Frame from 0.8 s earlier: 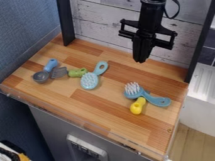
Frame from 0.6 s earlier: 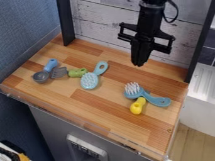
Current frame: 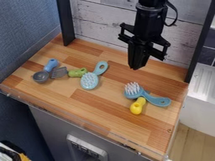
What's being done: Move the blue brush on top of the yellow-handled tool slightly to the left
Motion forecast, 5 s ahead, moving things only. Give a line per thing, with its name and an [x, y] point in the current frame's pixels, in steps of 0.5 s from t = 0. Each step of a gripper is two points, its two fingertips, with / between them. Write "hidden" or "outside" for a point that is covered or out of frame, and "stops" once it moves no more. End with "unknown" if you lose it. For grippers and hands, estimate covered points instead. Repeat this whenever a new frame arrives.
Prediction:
blue brush with white bristles: [145, 95] [145, 95] [145, 95] [145, 95] [140, 94] [136, 93] [133, 93] [128, 93] [122, 94] stops
yellow-handled toy knife: [140, 103] [140, 103] [140, 103] [140, 103] [139, 103] [137, 104] [136, 105] [133, 107] [129, 108] stops
black robot gripper: [132, 68]/[136, 69] [137, 73]/[143, 75] [141, 83]/[153, 88] [146, 92]/[163, 101] [146, 98]/[161, 106] [145, 102]/[158, 108] [145, 98]/[156, 102] [144, 86]/[152, 89] [142, 74]/[147, 75] [115, 57]/[119, 58] [88, 40]/[91, 41]

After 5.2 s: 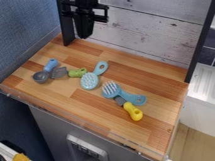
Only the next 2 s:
black robot gripper: [81, 38]/[85, 38] [80, 43]/[83, 44] [85, 51]/[88, 52] [91, 60]/[95, 61] [95, 66]/[99, 67]

